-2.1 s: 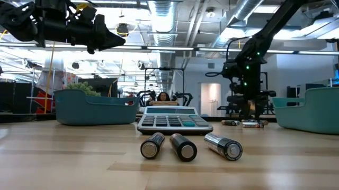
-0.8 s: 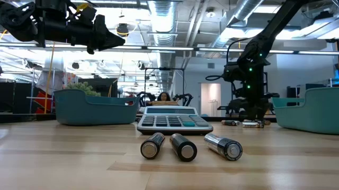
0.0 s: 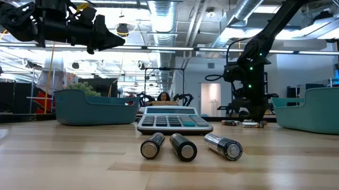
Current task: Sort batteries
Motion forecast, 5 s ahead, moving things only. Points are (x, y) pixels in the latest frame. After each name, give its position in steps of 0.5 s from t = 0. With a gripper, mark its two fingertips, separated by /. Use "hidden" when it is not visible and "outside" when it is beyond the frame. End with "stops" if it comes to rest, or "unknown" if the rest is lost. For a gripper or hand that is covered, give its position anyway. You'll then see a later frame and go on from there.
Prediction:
black and silver battery: (253, 121) (253, 120) (244, 109) (205, 86) (155, 69) (122, 75) hidden hidden hidden hidden hidden
robot's left gripper: (124, 43)/(126, 42) (124, 43)/(126, 42) (124, 44)/(126, 43) (124, 44)/(126, 42) (125, 36)/(126, 34) (122, 32)/(123, 30) (122, 33)/(123, 31) (123, 36)/(124, 34) (119, 50)/(121, 48) (114, 54)/(115, 52) (74, 68)/(74, 65)
robot's right gripper: (259, 126)/(261, 125) (257, 125)/(258, 125) (247, 109)/(248, 109) (200, 84)/(200, 84) (152, 67)/(152, 68) (119, 80)/(122, 81) (124, 65)/(130, 68) (153, 81)/(156, 82) (158, 84)/(160, 84) (156, 83)/(157, 83) (151, 80)/(151, 81)

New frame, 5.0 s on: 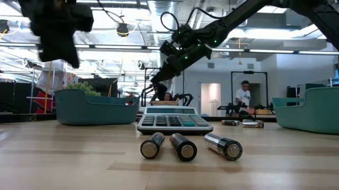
black and copper battery: hidden hidden hidden hidden hidden hidden hidden hidden (52, 109) (146, 72) (225, 58)
robot's left gripper: (74, 68)/(74, 65) outside outside outside outside outside outside outside (58, 115)/(59, 115) (166, 58)/(167, 57) (232, 58)/(233, 57)
robot's right gripper: (151, 80)/(151, 81) (145, 77)/(146, 79) (138, 70)/(139, 72) (139, 70)/(140, 72) (139, 70)/(140, 72) (139, 70)/(140, 72) (139, 70)/(140, 72) (140, 64)/(141, 66) (160, 11)/(160, 15) outside outside

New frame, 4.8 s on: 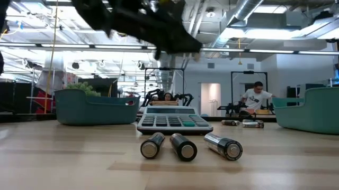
black and copper battery: (197, 53) (266, 65) (299, 81) hidden hidden hidden hidden hidden hidden hidden hidden
robot's left gripper: (202, 51)/(203, 50) (274, 61)/(276, 59) (306, 82)/(311, 80) (305, 74)/(316, 65) (288, 45)/(291, 42) (219, 32)/(219, 32) (176, 25)/(176, 25) (152, 23)/(152, 22) (150, 26)/(150, 26) (149, 24)/(149, 23) (143, 15)/(143, 14)
robot's right gripper: outside outside outside outside outside outside (237, 49)/(235, 58) (228, 73)/(222, 81) (235, 85)/(223, 92) (260, 95)/(227, 99) (269, 92)/(216, 86)

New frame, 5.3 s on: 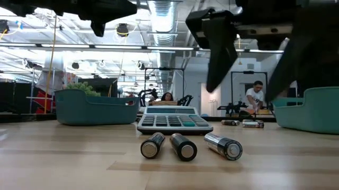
black and silver battery: (223, 147) (223, 147) (223, 147) (223, 147) (233, 148) (233, 149) (222, 106) (169, 33) (123, 40) (106, 58) hidden
robot's left gripper: (136, 9)/(136, 8) (131, 11)/(130, 10) (130, 11)/(130, 10) (130, 11)/(130, 10) (130, 11)/(130, 10) (130, 11)/(130, 10) (130, 13)/(130, 12) (131, 10)/(131, 9) outside outside outside
robot's right gripper: (269, 94)/(212, 85) (271, 139)/(206, 119) (260, 149)/(200, 127) (265, 163)/(202, 141) (253, 165)/(214, 154) (238, 162)/(227, 159) (245, 129)/(237, 127) (173, 27)/(169, 26) (120, 49)/(120, 48) (106, 69)/(107, 69) (111, 60)/(114, 61)

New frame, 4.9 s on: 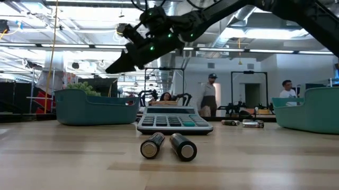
robot's left gripper: outside outside (140, 25)/(141, 24) (185, 56)/(186, 54) (213, 81)/(216, 80) (238, 99)/(242, 98) (246, 105)/(249, 104) (246, 115)/(249, 115) (249, 119)/(252, 119) (250, 128)/(252, 129) (248, 132)/(249, 132)
robot's right gripper: (108, 68)/(112, 70) (144, 32)/(146, 34) (215, 31)/(214, 34) (242, 39)/(238, 42) (254, 34)/(249, 38) (261, 17)/(256, 22) (260, 18)/(256, 23) (258, 8)/(254, 13) (257, 9)/(254, 14) (256, 11)/(253, 15) (255, 12)/(252, 17)

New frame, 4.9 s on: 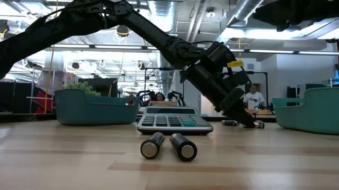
black and silver battery: (254, 125) (255, 122) (256, 83) (244, 78) (193, 79) (132, 80) hidden hidden hidden hidden hidden
blue plastic basket: (96, 108) (96, 108) (96, 108) (96, 108) (96, 108) (96, 108) (96, 108) (96, 108) (94, 108) (88, 107) (83, 107)
robot's left gripper: (248, 132)/(249, 132) (252, 123)/(253, 123) (253, 85)/(254, 84) (243, 84)/(244, 84) (178, 68)/(178, 68) (108, 73)/(110, 73) (102, 80)/(105, 78) (100, 79)/(100, 77) (69, 89)/(68, 85) (62, 86)/(58, 83) (97, 72)/(96, 71)
robot's right gripper: (255, 13)/(252, 17) (255, 7)/(252, 12) outside/(254, 4) outside/(257, 2) outside/(258, 2) outside/(258, 2) outside/(257, 3) (251, 9)/(250, 13) (235, 24)/(235, 28) (224, 16)/(223, 20) (214, 38)/(215, 42)

